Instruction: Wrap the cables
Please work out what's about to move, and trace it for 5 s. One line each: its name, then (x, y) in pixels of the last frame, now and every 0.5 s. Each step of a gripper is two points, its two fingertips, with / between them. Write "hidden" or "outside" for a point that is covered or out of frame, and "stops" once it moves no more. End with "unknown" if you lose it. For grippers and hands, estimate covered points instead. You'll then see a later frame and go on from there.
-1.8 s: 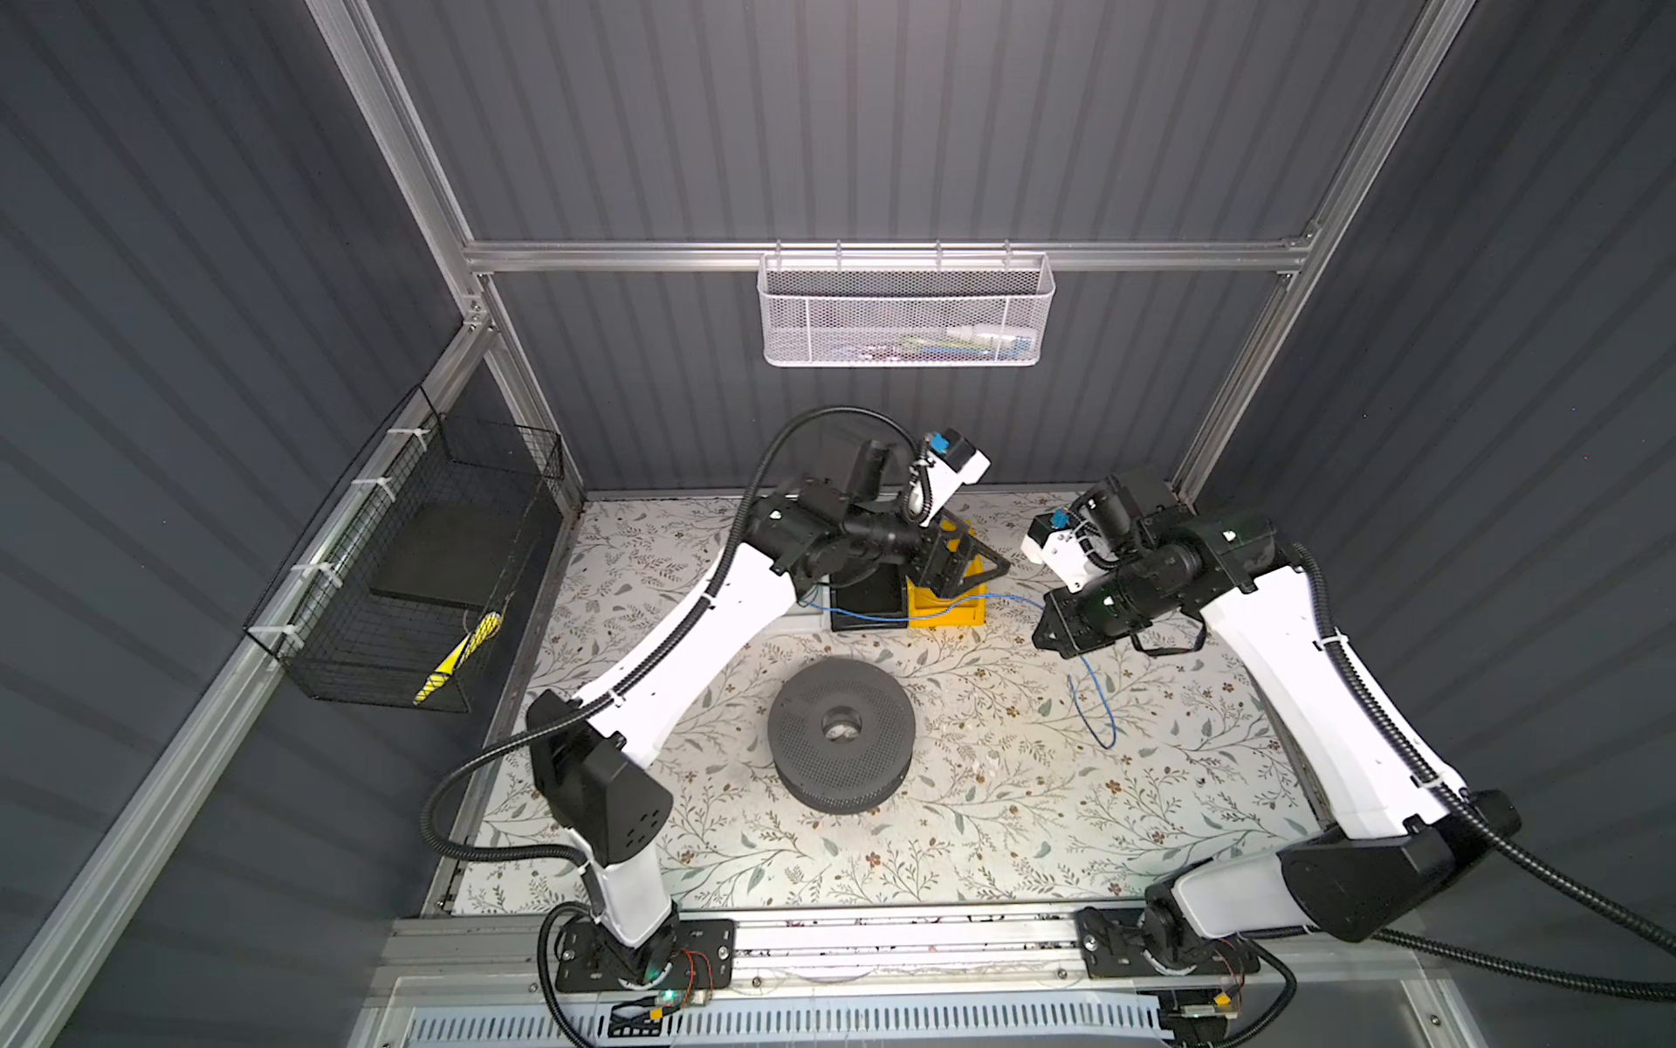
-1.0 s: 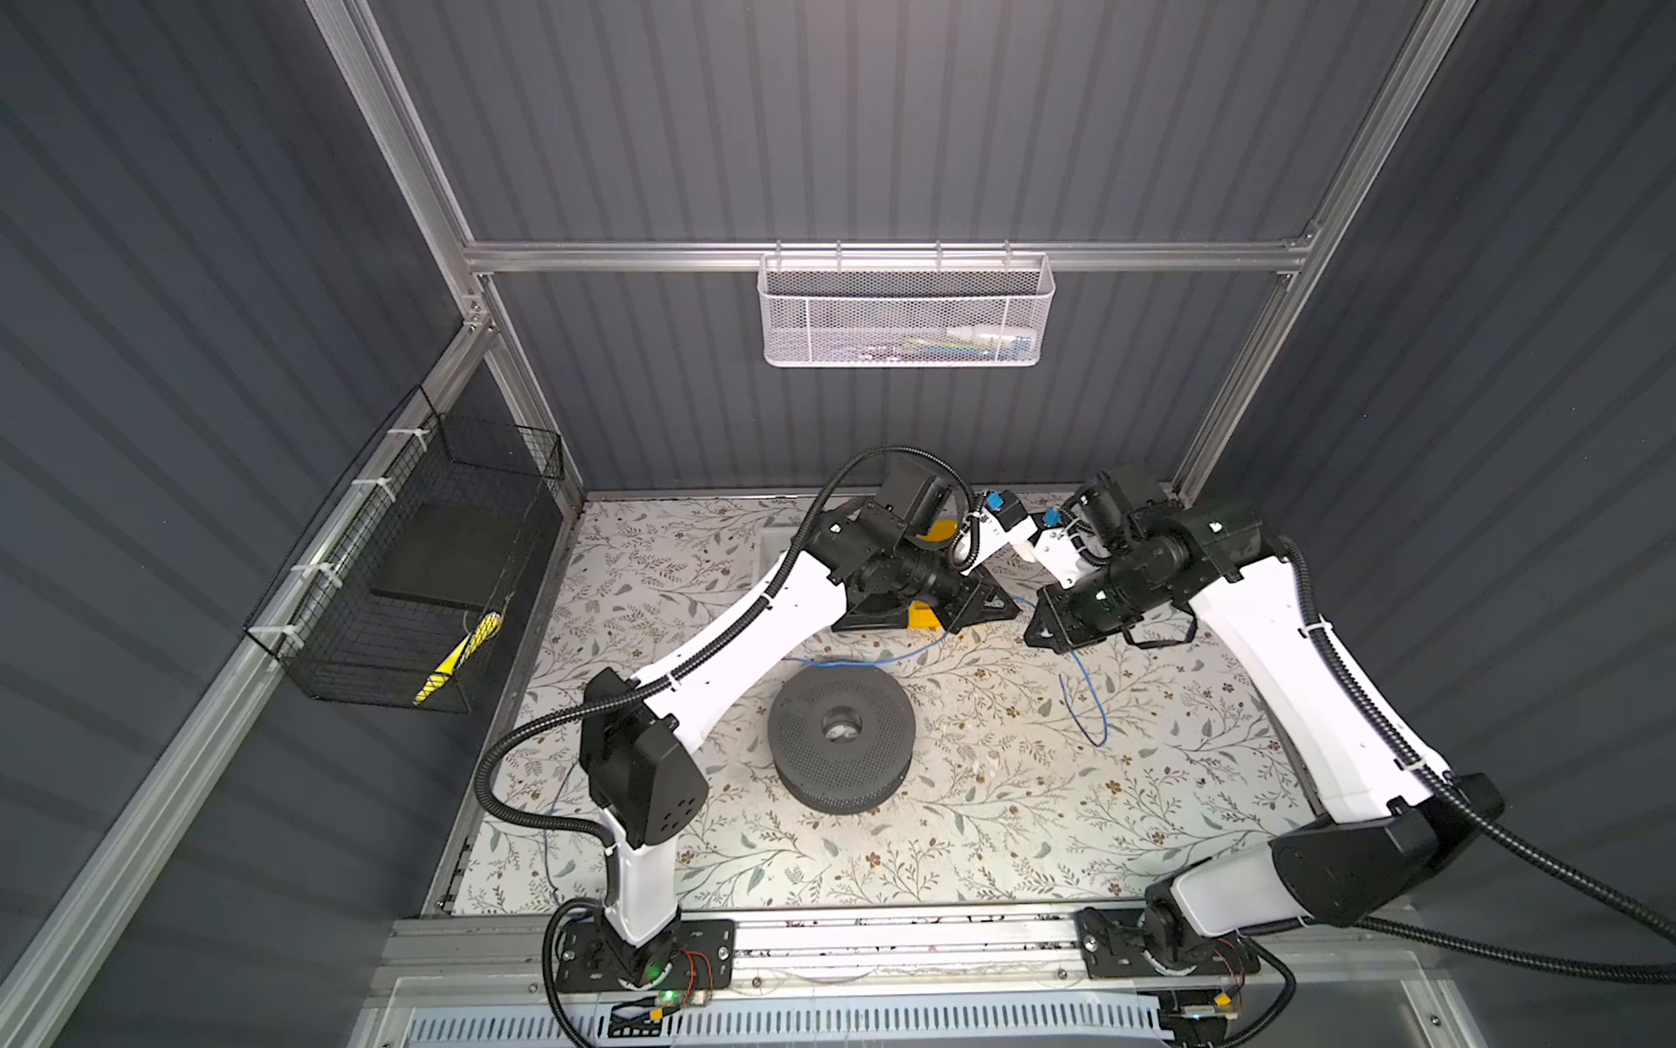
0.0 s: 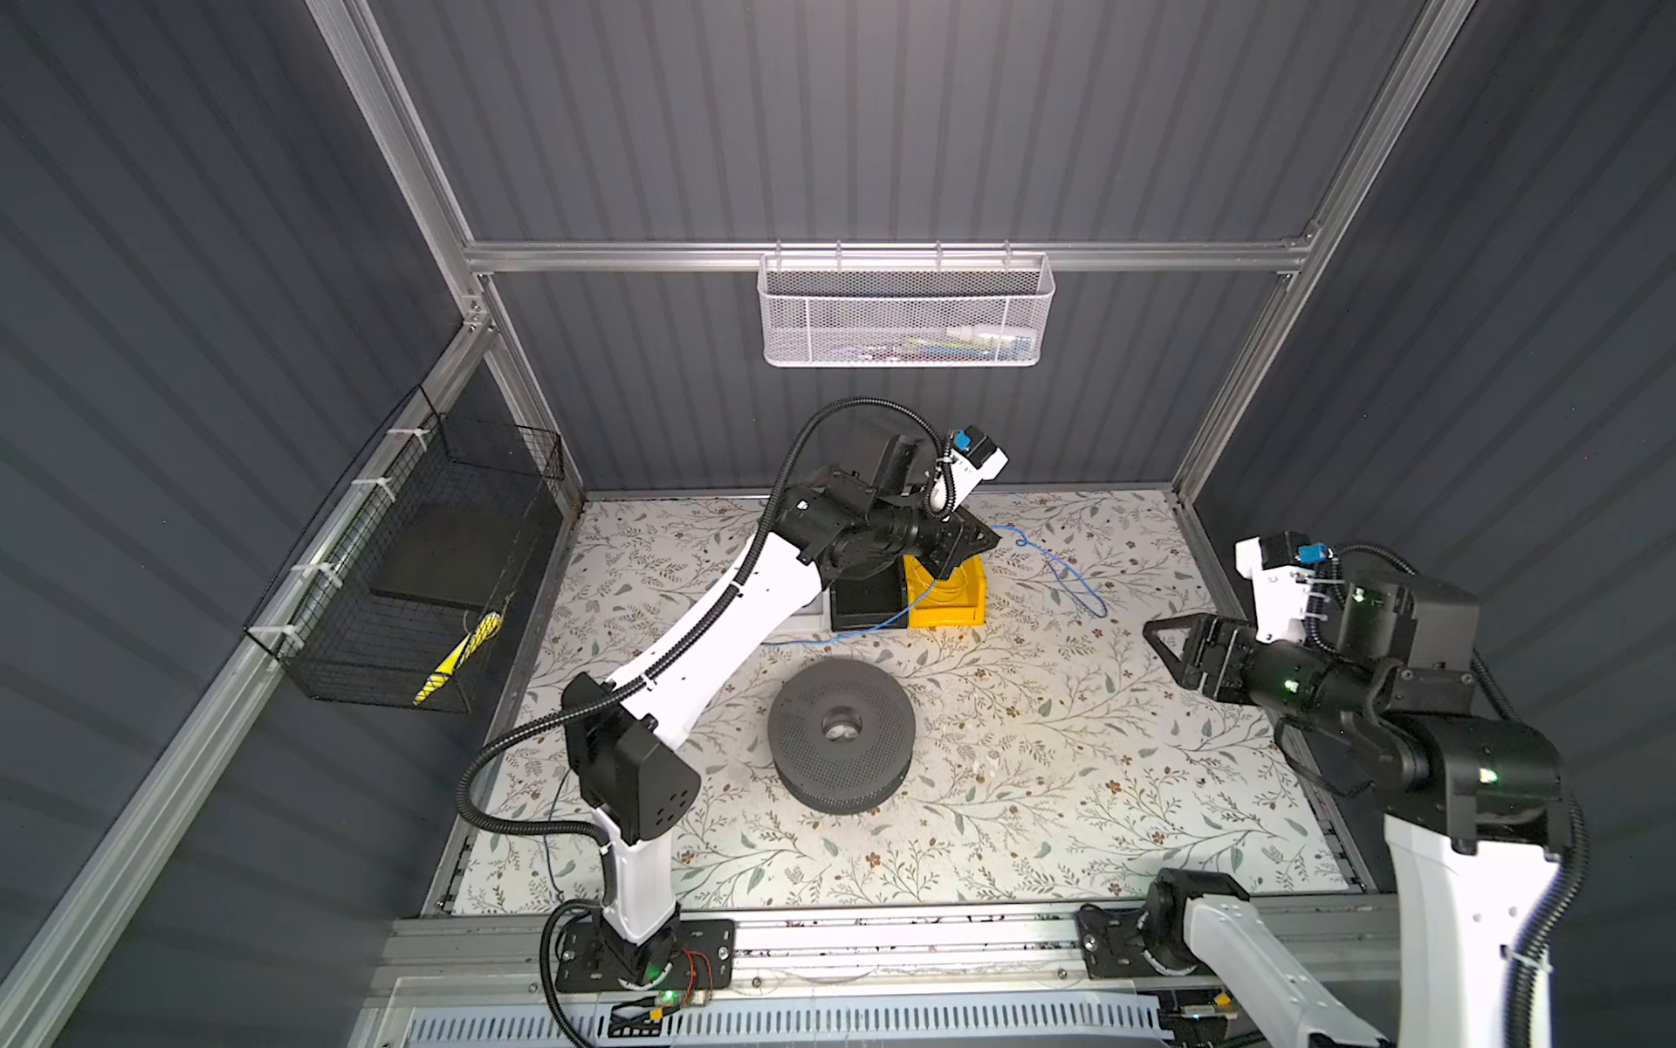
thin blue cable: (906, 610) (908, 600) (911, 595) (909, 586) (909, 587) (910, 585) (911, 584) (932, 553) (916, 561) (906, 539) (918, 522)
robot's left gripper: (997, 541)/(998, 542) (995, 529)/(997, 530) (999, 532)/(1000, 534) (984, 519)/(985, 520) (991, 526)/(992, 527) (994, 525)/(995, 526) (990, 520)/(991, 521) (976, 508)/(977, 510) (959, 496)/(960, 497) (943, 475)/(944, 475) (953, 476)/(954, 476)
robot's right gripper: (1138, 627)/(1180, 631) (1093, 601)/(1112, 614) (1071, 586)/(1081, 594) (1073, 630)/(1072, 618) (1124, 524)/(1134, 536) (1065, 568)/(1072, 584) (1057, 570)/(1057, 570) (1127, 441)/(1127, 441) (1056, 529)/(1056, 529) (1076, 587)/(1076, 587) (1168, 556)/(1169, 556)

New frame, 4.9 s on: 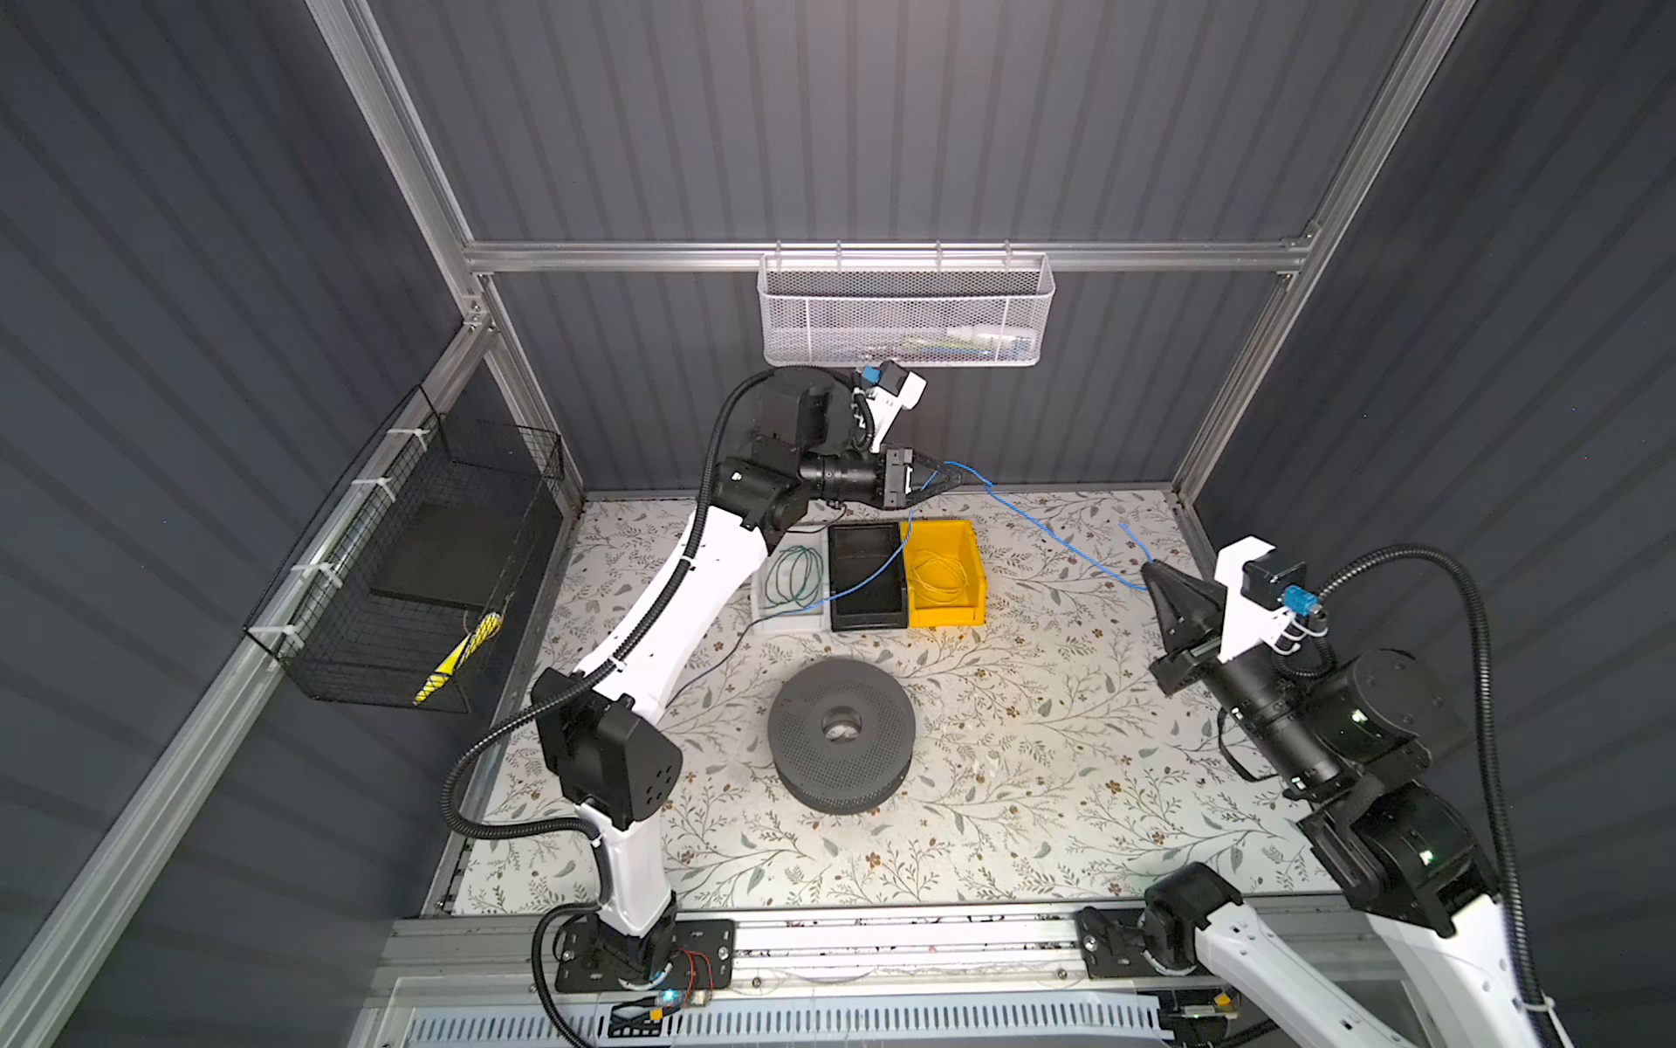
thin blue cable: (914, 524) (936, 512) (949, 504) (925, 506) (890, 516) (903, 567) (911, 585) (913, 580) (914, 577) (924, 599) (944, 598)
robot's left gripper: (952, 474)/(953, 474) (956, 491)/(956, 491) (954, 517)/(954, 517) (928, 505)/(929, 505) (943, 478)/(945, 478) (979, 522)/(981, 522) (988, 522)/(989, 523) (992, 519)/(993, 520) (992, 513)/(993, 514) (1017, 539)/(1018, 540) (1020, 555)/(1021, 556)
robot's right gripper: (1151, 570)/(1151, 570) (1228, 483)/(1229, 483) (1242, 455)/(1243, 455) (1174, 469)/(1191, 463) (1140, 444)/(1189, 414) (1033, 485)/(1065, 470) (1026, 526)/(1042, 520) (1023, 544)/(1031, 541) (1018, 553)/(1039, 541) (1050, 544)/(1089, 517) (1037, 570)/(1064, 554)

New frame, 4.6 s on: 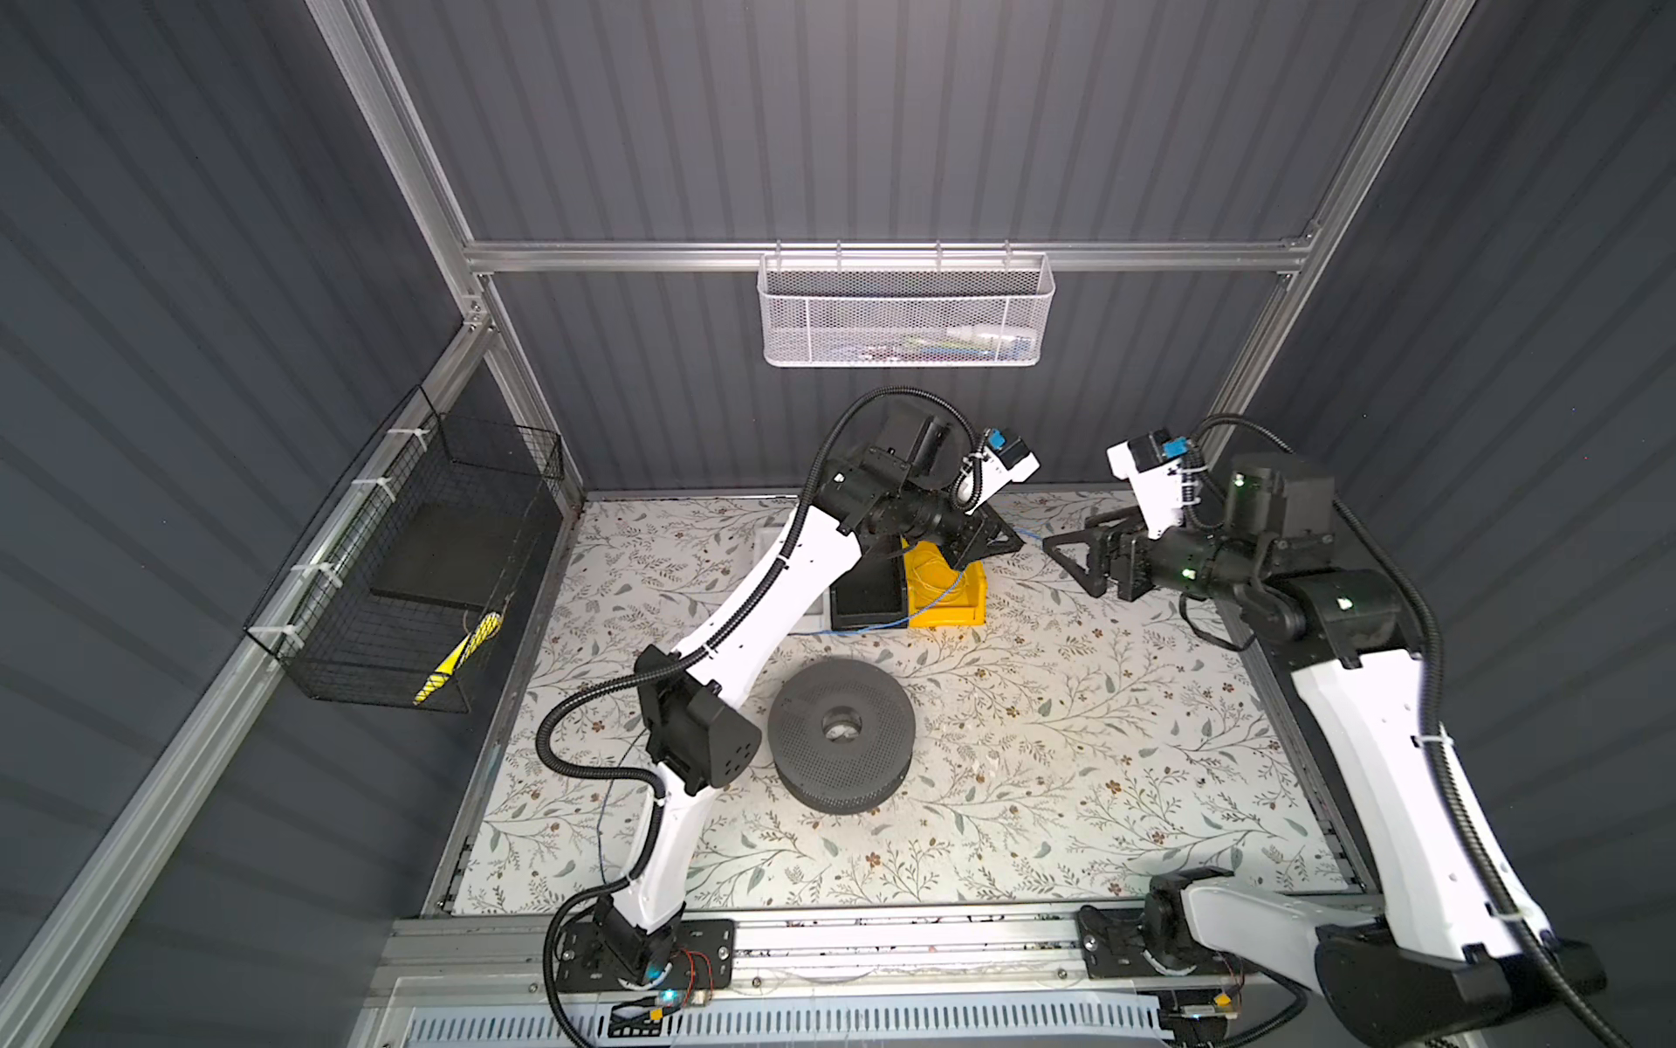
thin blue cable: (927, 605) (948, 596) (969, 588) (990, 579) (990, 566) (990, 547) (990, 503) (955, 471) (959, 482) (974, 487) (990, 493)
robot's left gripper: (1019, 544)/(1020, 545) (1021, 556)/(1021, 557) (1019, 560)/(1024, 566) (978, 610)/(994, 626) (965, 620)/(967, 621) (967, 574)/(968, 575) (964, 555)/(966, 556) (929, 526)/(931, 527) (946, 516)/(948, 517) (966, 493)/(967, 493) (968, 547)/(970, 548)
robot's right gripper: (1041, 546)/(1080, 523) (1036, 573)/(1063, 559) (1041, 566)/(1041, 566) (1096, 538)/(1097, 538) (1096, 557)/(1096, 557) (1099, 547)/(1145, 550) (1026, 626)/(1061, 621) (968, 637)/(996, 627) (960, 639)/(987, 629) (931, 663)/(956, 650) (918, 646)/(945, 630)

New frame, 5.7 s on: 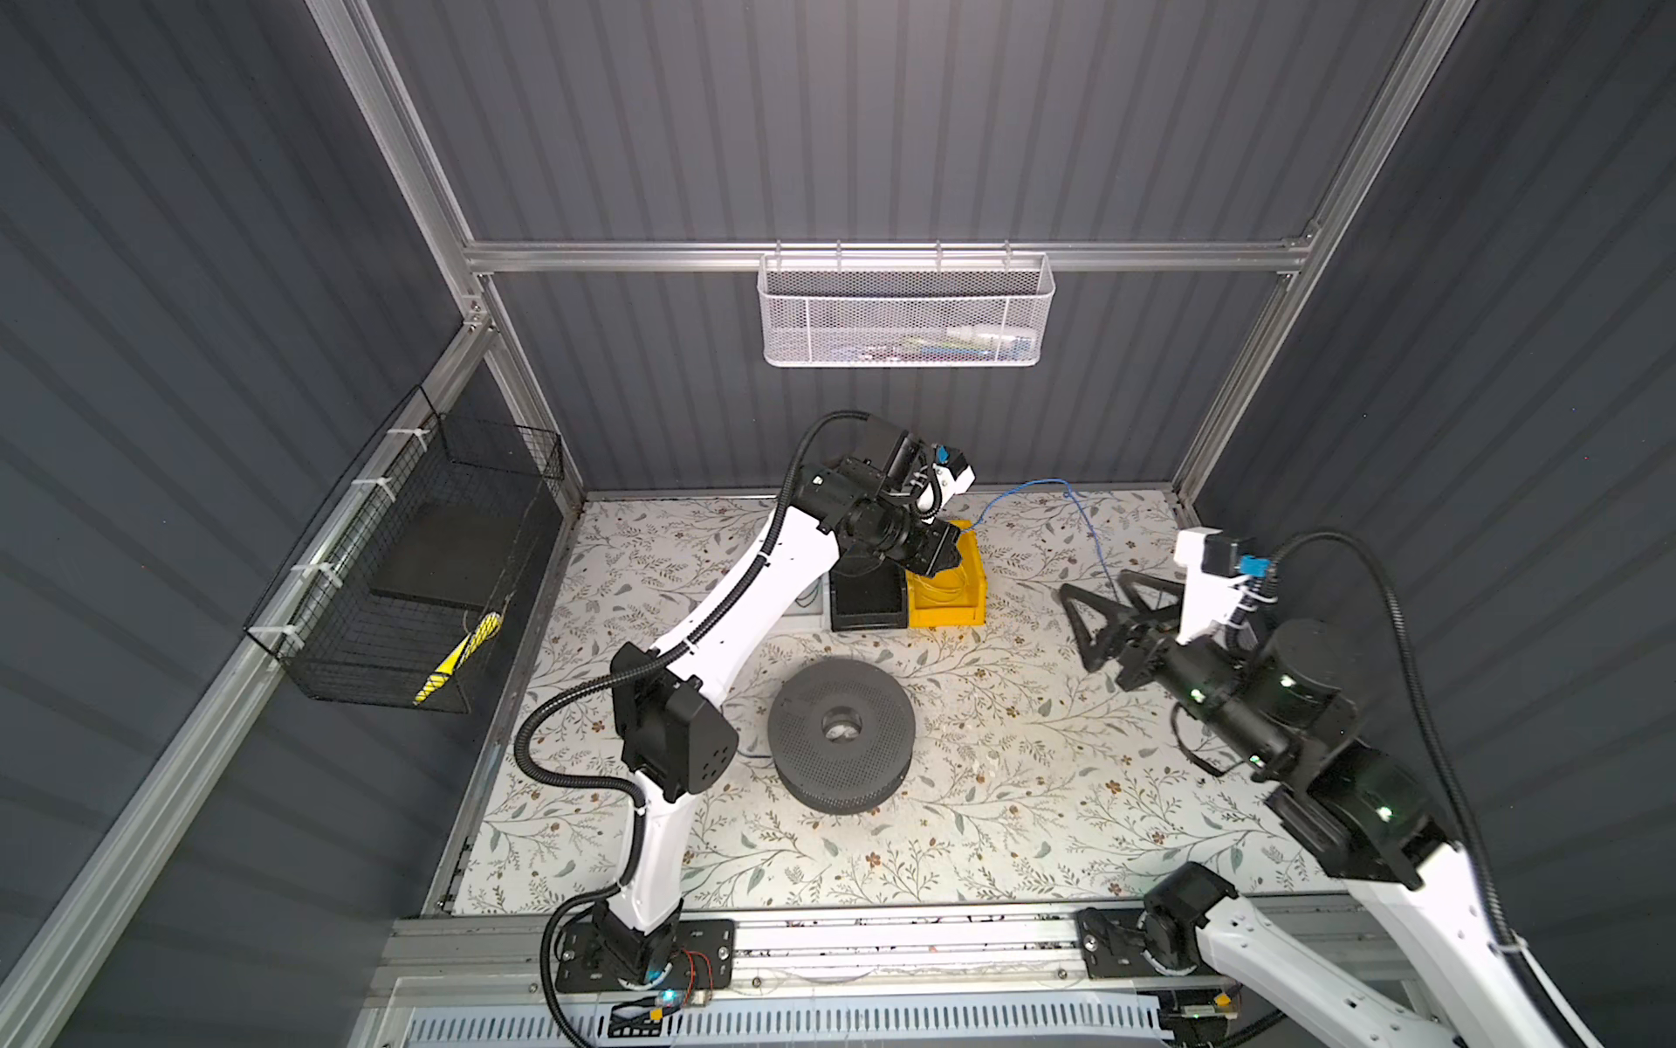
thin blue cable: (987, 511) (990, 527) (990, 545) (995, 555) (995, 553) (1013, 578) (1010, 587) (985, 575) (1004, 533) stops
robot's left gripper: (957, 561)/(959, 562) (962, 577)/(963, 578) (980, 581)/(981, 582) (996, 595)/(997, 596) (996, 590)/(998, 591) (1008, 602)/(1025, 615) (980, 600)/(1009, 629) (885, 605)/(921, 623) (830, 679)/(875, 684) (820, 665)/(857, 670) (823, 647)/(854, 651)
robot's right gripper: (1061, 591)/(1116, 575) (1044, 605)/(1090, 605) (1000, 574)/(1023, 583) (997, 548)/(1008, 555) (1002, 535)/(1003, 535) (1029, 549)/(1029, 549) (1099, 538)/(1099, 538) (1132, 519)/(1132, 519) stops

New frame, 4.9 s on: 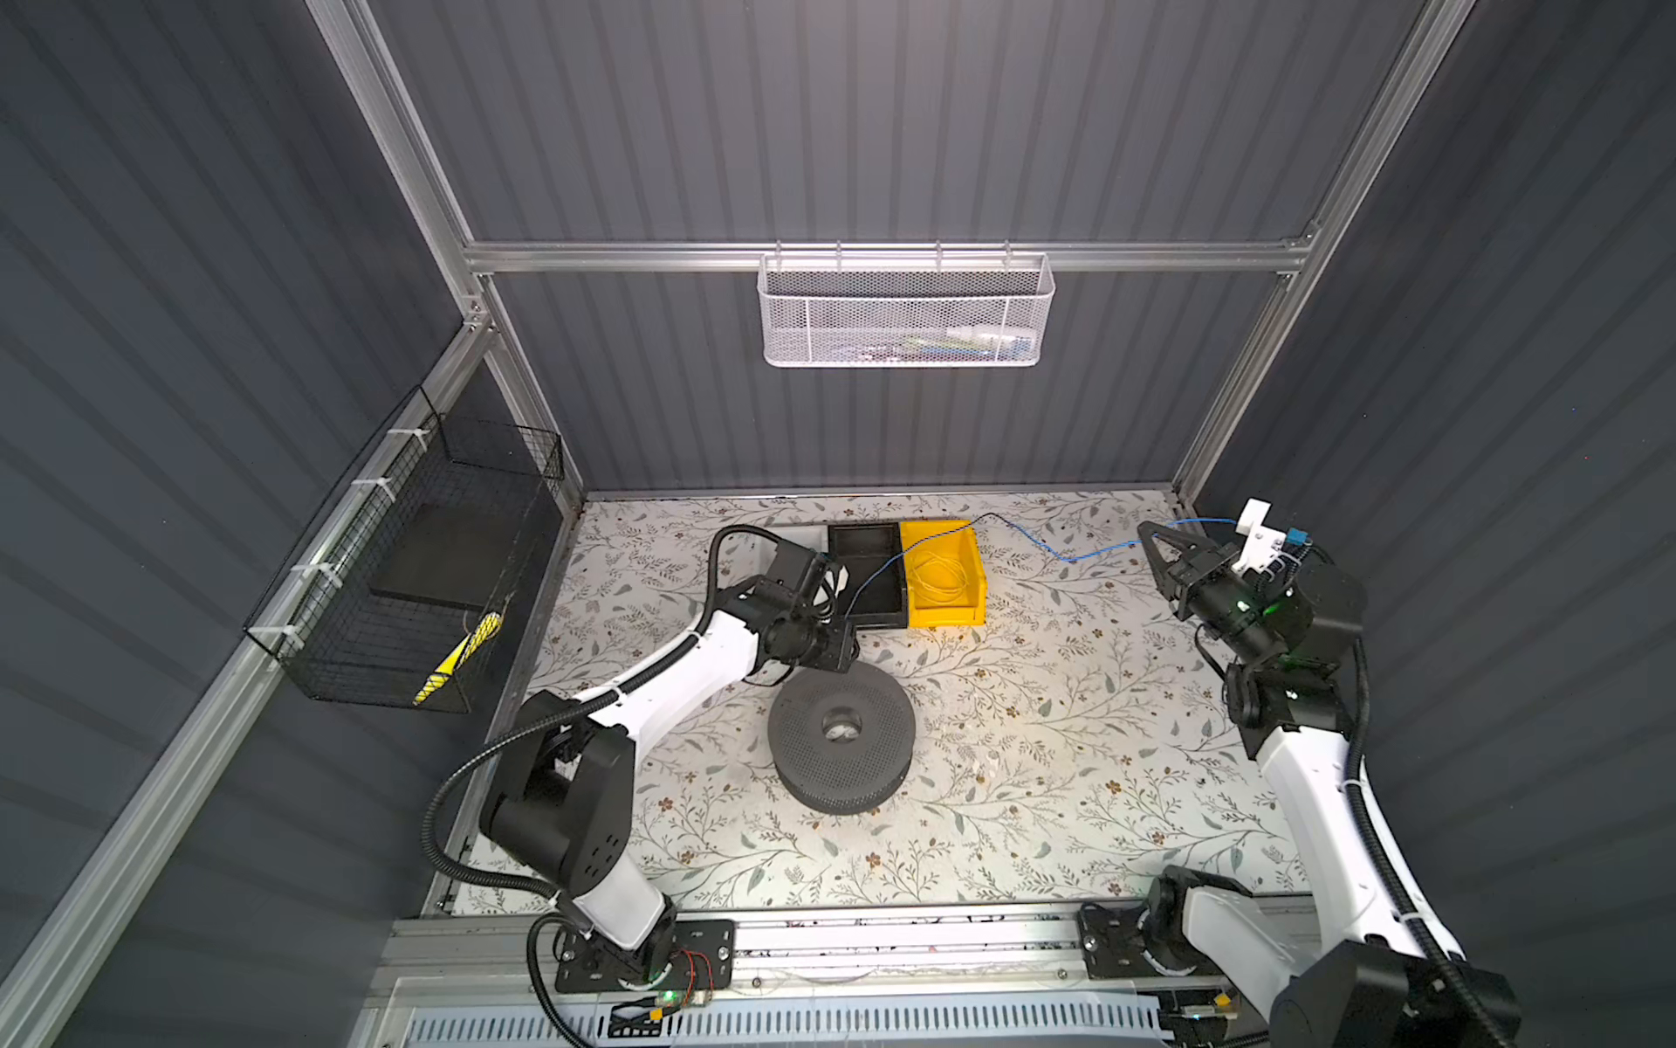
thin blue cable: (1013, 527) (1013, 527) (1013, 529) (1012, 524) (1004, 499) (994, 491) (991, 516) (999, 512) (1006, 509) (1040, 504) (1055, 510)
robot's left gripper: (825, 646)/(856, 651) (821, 649)/(848, 651) (834, 652)/(848, 653) (833, 640)/(834, 640) (820, 605)/(822, 605) (823, 572)/(825, 572) (818, 620)/(820, 620) (806, 639)/(808, 638) (826, 615)/(827, 615) (842, 599)/(843, 598) (851, 604)/(853, 604)
robot's right gripper: (1142, 526)/(1142, 527) (1141, 527)/(1141, 527) (1141, 529)/(1141, 529) (1143, 529)/(1143, 529) (1145, 526)/(1145, 526) (1124, 557)/(1124, 562) (1084, 589)/(1097, 612) (1090, 599)/(1120, 619) (1045, 596)/(1074, 603) (893, 661)/(914, 643) (845, 668)/(864, 644)

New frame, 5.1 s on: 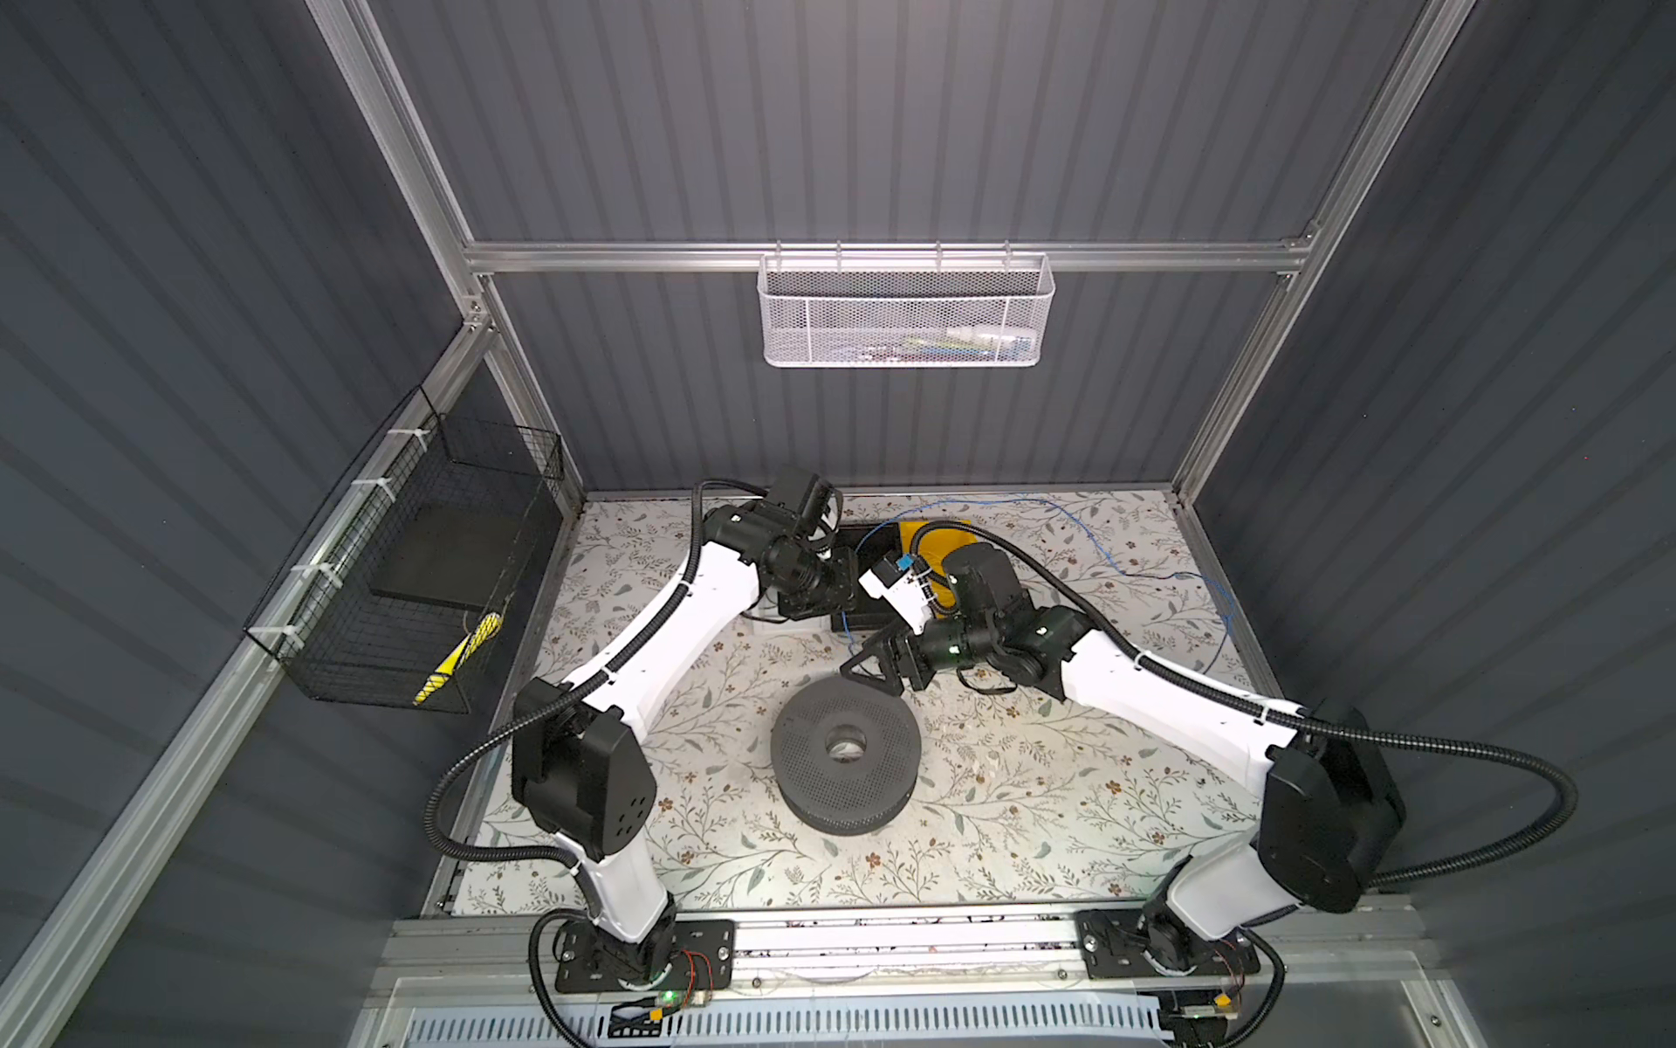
thin blue cable: (1058, 511) (1058, 514) (1079, 516) (1092, 514) (1092, 510) (1094, 505) (1115, 501) (1131, 495) stops
robot's left gripper: (852, 603)/(854, 603) (853, 609)/(855, 609) (873, 605)/(875, 605) (882, 610)/(884, 610) (885, 612)/(887, 612) (875, 602)/(889, 601) (826, 618)/(855, 614) (762, 725)/(791, 711) (776, 765)/(804, 748) (797, 755)/(817, 739) (814, 731)/(818, 727)
robot's right gripper: (842, 667)/(860, 644) (879, 620)/(900, 598) (864, 582)/(883, 577) (872, 556)/(880, 556) (871, 553)/(871, 553) (880, 543)/(880, 543) (901, 537)/(901, 537) (912, 536)/(912, 536) stops

